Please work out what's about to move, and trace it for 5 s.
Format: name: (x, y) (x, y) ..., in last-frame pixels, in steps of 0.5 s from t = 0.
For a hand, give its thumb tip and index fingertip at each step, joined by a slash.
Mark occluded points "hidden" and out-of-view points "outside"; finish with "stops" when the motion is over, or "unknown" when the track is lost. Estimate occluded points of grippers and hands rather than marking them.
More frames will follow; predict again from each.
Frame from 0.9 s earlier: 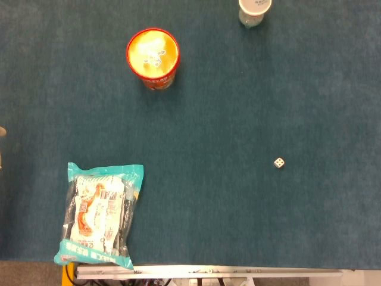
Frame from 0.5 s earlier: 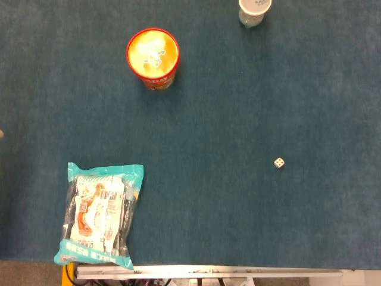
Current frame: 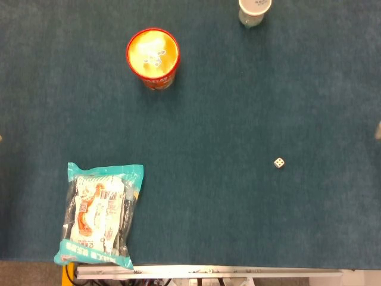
small white die: (279, 163) (279, 163) (279, 163) hidden hidden hidden hidden hidden (287, 156) stops
right robot hand: (380, 149)/(378, 137) (339, 153)/(322, 141) (296, 162)/(279, 153) (283, 172)/(268, 166) (283, 176)/(268, 172) (287, 174)/(273, 169) (290, 172)/(277, 167) (299, 169)/(286, 163) (306, 169)/(293, 161) (313, 173)/(299, 166) (313, 173)/(299, 166)

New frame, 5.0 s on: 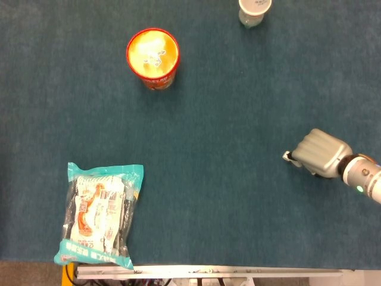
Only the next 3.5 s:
small white die: (287, 156) (287, 156) (285, 155) (277, 149) (274, 146) stops
right robot hand: (313, 173)/(299, 166) (311, 170)/(298, 164) (307, 167)/(296, 162) (299, 161)/(287, 154) (302, 156)/(286, 146) (333, 145)/(315, 129) outside outside

